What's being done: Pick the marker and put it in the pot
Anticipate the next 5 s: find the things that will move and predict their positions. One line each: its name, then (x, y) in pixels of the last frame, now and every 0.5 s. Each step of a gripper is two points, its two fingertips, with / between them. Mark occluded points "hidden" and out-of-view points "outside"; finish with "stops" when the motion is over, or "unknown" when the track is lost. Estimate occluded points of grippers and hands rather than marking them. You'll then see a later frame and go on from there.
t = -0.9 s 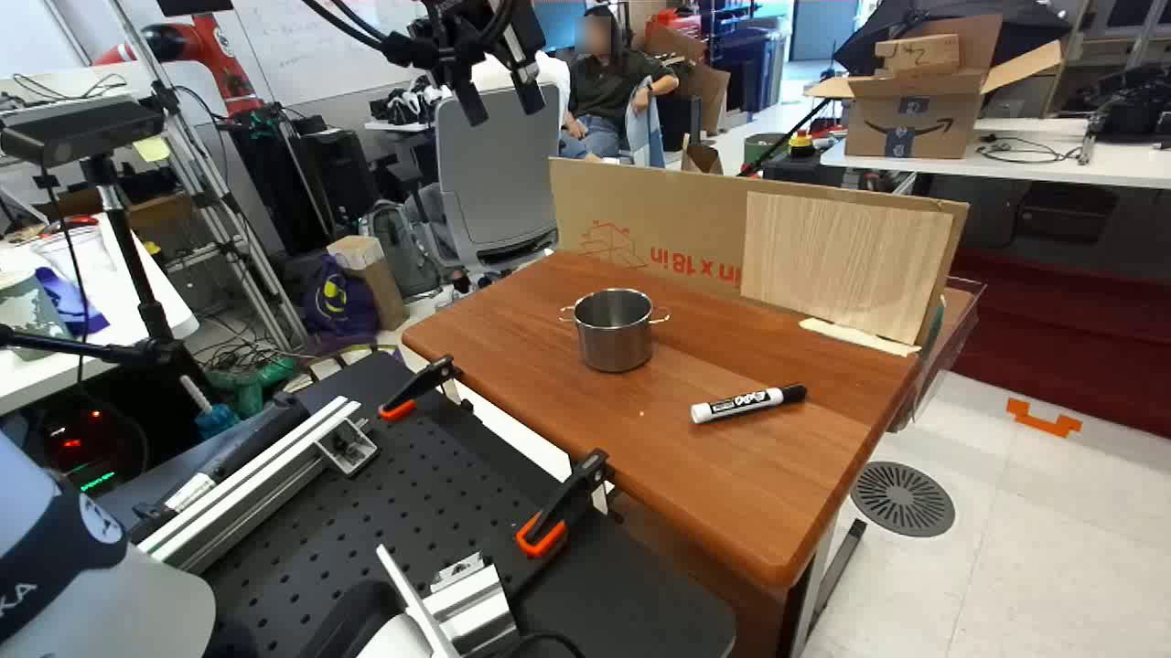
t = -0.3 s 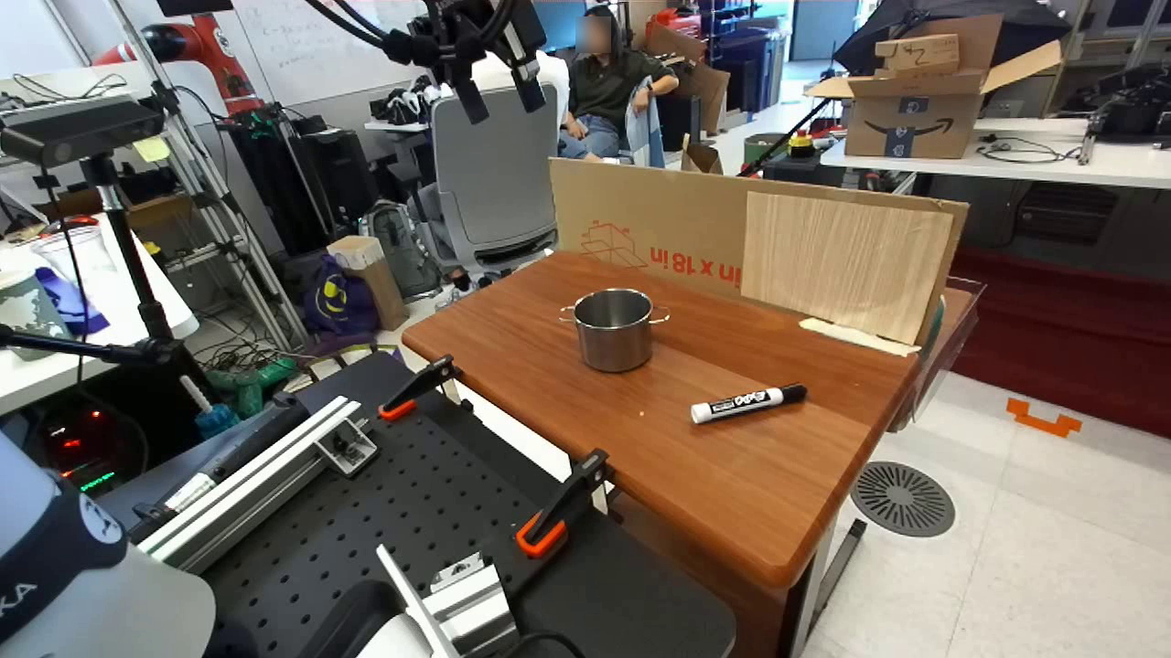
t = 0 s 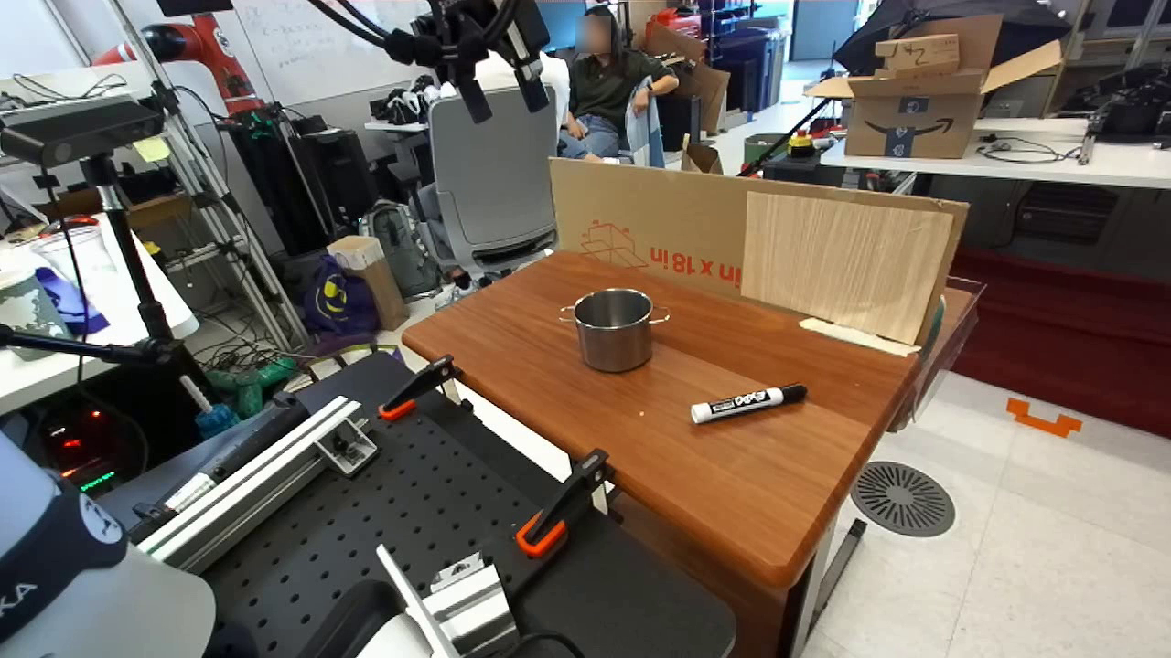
black and white Expo marker: (748, 404) (748, 404) (748, 404) (748, 404) (748, 404) (748, 404) (748, 404) (747, 402) (742, 389) (710, 361) (662, 326)
gripper: (540, 106)/(488, 118) (596, 145)/(543, 145) (663, 220)/(615, 198) (711, 310)/(666, 273) (729, 362)/(685, 319) (729, 415)/(687, 367) (722, 447)/(684, 400) (710, 433)/(694, 415) (706, 426)/(696, 414) (691, 361)/(681, 350) (640, 307)/(629, 297)

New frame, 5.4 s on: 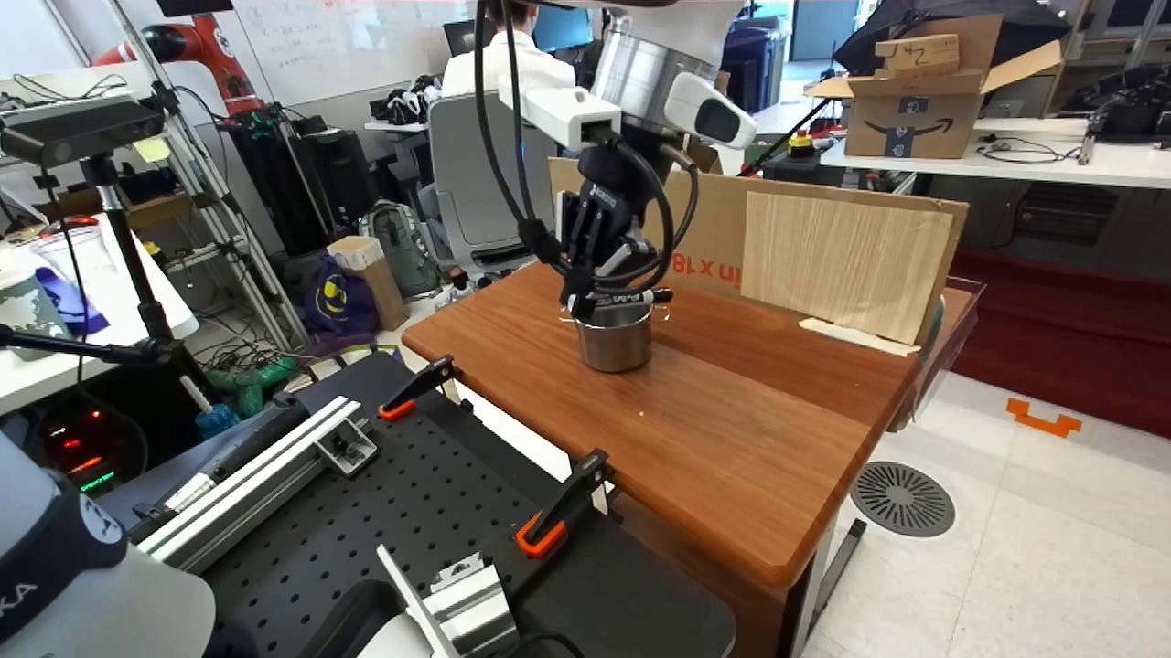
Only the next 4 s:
black and white Expo marker: (624, 298) (591, 292) (574, 287) (584, 286) (598, 291) (606, 301) (606, 313) stops
gripper: (582, 317)/(573, 307) (536, 311)/(527, 301) (530, 295)/(522, 285) (540, 293)/(533, 284) (559, 292)/(553, 282) (567, 305)/(561, 296) (570, 313)/(564, 303) (578, 319)/(560, 289) (587, 315)/(563, 277)

